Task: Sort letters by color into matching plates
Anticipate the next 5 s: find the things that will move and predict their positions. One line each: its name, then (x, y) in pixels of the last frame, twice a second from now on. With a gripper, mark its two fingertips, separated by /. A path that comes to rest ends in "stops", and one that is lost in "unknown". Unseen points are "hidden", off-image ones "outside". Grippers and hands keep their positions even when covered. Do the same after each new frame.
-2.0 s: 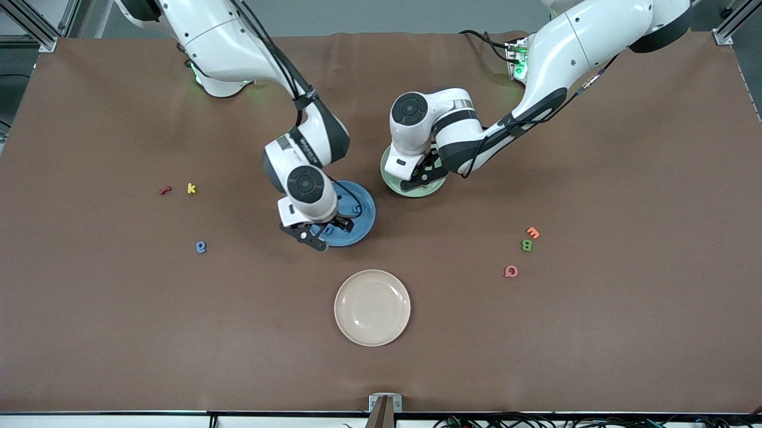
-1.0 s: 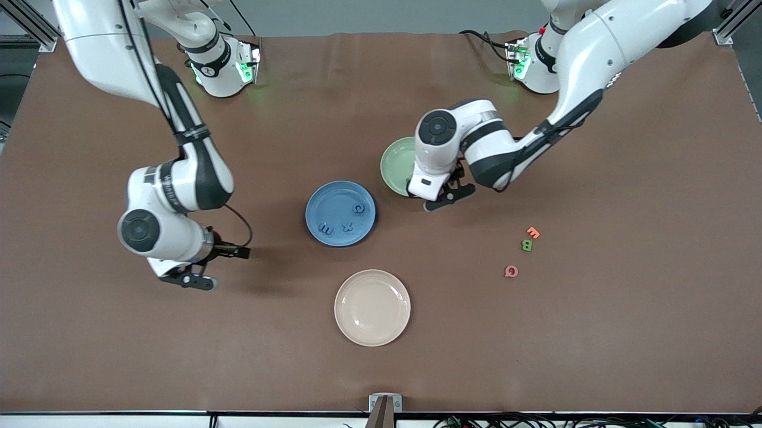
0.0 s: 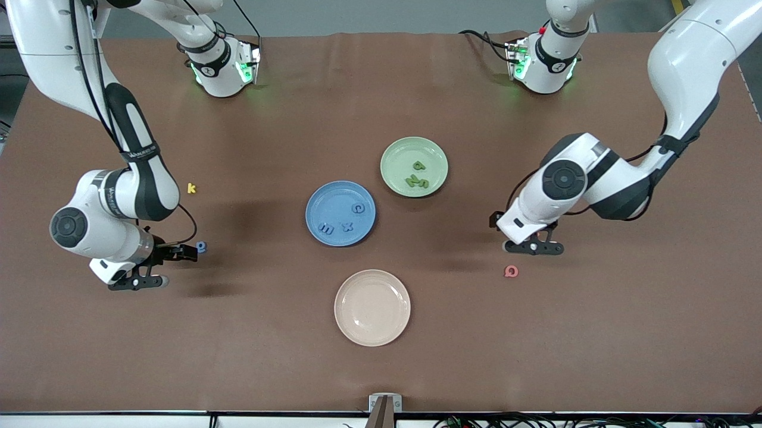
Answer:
robot's left gripper: (499, 225)/(533, 226) (521, 238)/(548, 243) (521, 238)/(542, 242) (520, 238)/(539, 242) (516, 237)/(534, 241) (519, 238)/(536, 241) (519, 239)/(534, 242) (521, 239)/(535, 242) (522, 239)/(532, 241) (523, 240)/(532, 242) (510, 236)/(519, 238)
robot's right gripper: (163, 262)/(195, 259) (179, 253)/(209, 250) (188, 249)/(217, 245) (191, 248)/(215, 244) (195, 248)/(211, 245) (199, 247)/(207, 246) (199, 246)/(208, 245) (230, 235)/(238, 235) (284, 219)/(293, 221) (304, 208)/(313, 211) (317, 207)/(326, 211)

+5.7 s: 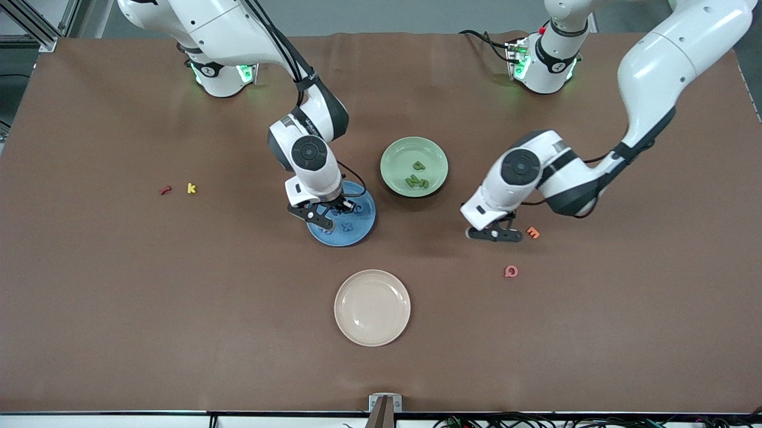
robot's left gripper: (475, 217)/(485, 217) (433, 191)/(442, 190) (423, 176)/(432, 175) (425, 171)/(434, 169) (423, 167)/(432, 165) (415, 172)/(440, 166) (417, 193)/(447, 184) (448, 219)/(481, 209) (483, 246)/(518, 238) (516, 264)/(553, 259) (526, 266)/(563, 261)
robot's right gripper: (333, 206)/(341, 210) (337, 205)/(345, 208) (336, 204)/(344, 208) (329, 201)/(350, 211) (326, 199)/(353, 211) (319, 205)/(346, 217) (285, 214)/(316, 224) (219, 224)/(253, 227) (181, 210)/(218, 211) (125, 201)/(166, 201) (79, 194)/(123, 196)

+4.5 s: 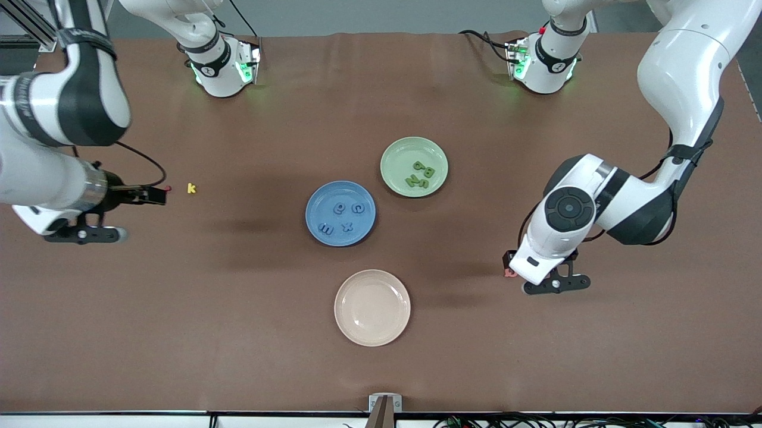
robot's left gripper: (516, 265)/(554, 260) (526, 266)/(563, 261) (534, 261)/(572, 256) (579, 251)/(621, 244) (638, 216)/(685, 206) (668, 164)/(720, 157) (649, 141)/(699, 136) (633, 133)/(683, 130) (633, 133)/(683, 130) (635, 138)/(686, 134) (639, 149)/(691, 146)
robot's right gripper: (120, 200)/(162, 201) (78, 193)/(122, 196) (71, 191)/(115, 194) (61, 192)/(107, 196) (49, 193)/(96, 197) (47, 190)/(94, 193) (45, 186)/(93, 190) (40, 180)/(89, 184) (36, 170)/(85, 174) (24, 143)/(75, 146) (18, 118)/(69, 121)

